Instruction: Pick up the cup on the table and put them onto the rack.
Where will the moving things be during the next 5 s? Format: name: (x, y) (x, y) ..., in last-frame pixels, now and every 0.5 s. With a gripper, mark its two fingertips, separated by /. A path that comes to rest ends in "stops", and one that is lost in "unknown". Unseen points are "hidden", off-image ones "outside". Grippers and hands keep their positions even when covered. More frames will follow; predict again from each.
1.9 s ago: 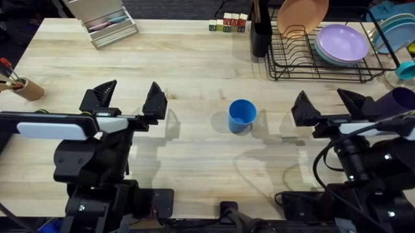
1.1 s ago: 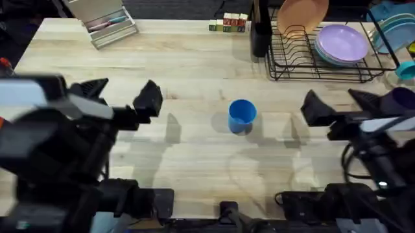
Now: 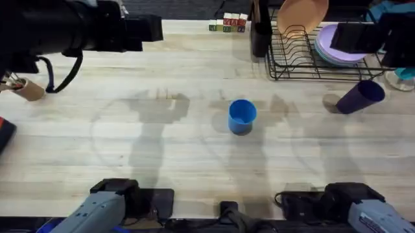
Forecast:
dark purple cup: (361, 97) (361, 97) (361, 97) (361, 97) (361, 97) (363, 96) (377, 88) (390, 80) (363, 63) (336, 47) (314, 40)
right gripper: (331, 43)/(357, 43) (348, 48)/(372, 50) (352, 60)/(394, 76) (345, 67)/(386, 80) (334, 83)/(376, 90) (332, 85)/(369, 90) (356, 78)/(378, 81) (381, 70)/(388, 71) (352, 56)/(359, 57) (324, 42)/(331, 43) (301, 36)/(308, 38)

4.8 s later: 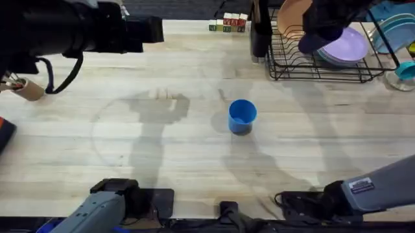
dark purple cup: (320, 37) (305, 45) (290, 54) stops
right gripper: (307, 33)/(314, 35) (292, 41)/(299, 43) (277, 49)/(284, 51) (275, 51)/(281, 53) (274, 51)/(282, 53) (271, 50)/(286, 53) (273, 45)/(289, 48) (275, 43)/(291, 46) (276, 45)/(289, 47) (278, 48)/(288, 49) (277, 64)/(285, 63)

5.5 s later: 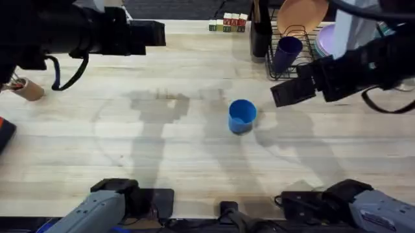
blue cup: (242, 116) (242, 116) (242, 116) (242, 116) (242, 116) (243, 117) (254, 103) (278, 67) (302, 30) (312, 11) (303, 19)
right gripper: (274, 99)/(281, 95) (260, 101)/(268, 96) (247, 103)/(256, 98) (238, 106)/(249, 101) (240, 110)/(252, 105) (247, 112)/(255, 107) (261, 98)/(266, 95) (287, 63)/(291, 60) (312, 28)/(317, 24) (324, 9)/(329, 6) (315, 17)/(320, 15)

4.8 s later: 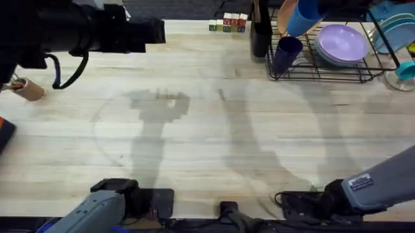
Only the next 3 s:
blue cup: (306, 16) (300, 25) (295, 35) (290, 45) (288, 49) stops
right gripper: (318, 13)/(323, 10) (311, 23)/(315, 21) (306, 29)/(312, 28) (302, 35)/(310, 35) (301, 36)/(312, 37) (309, 26)/(329, 25) (323, 12)/(347, 12)

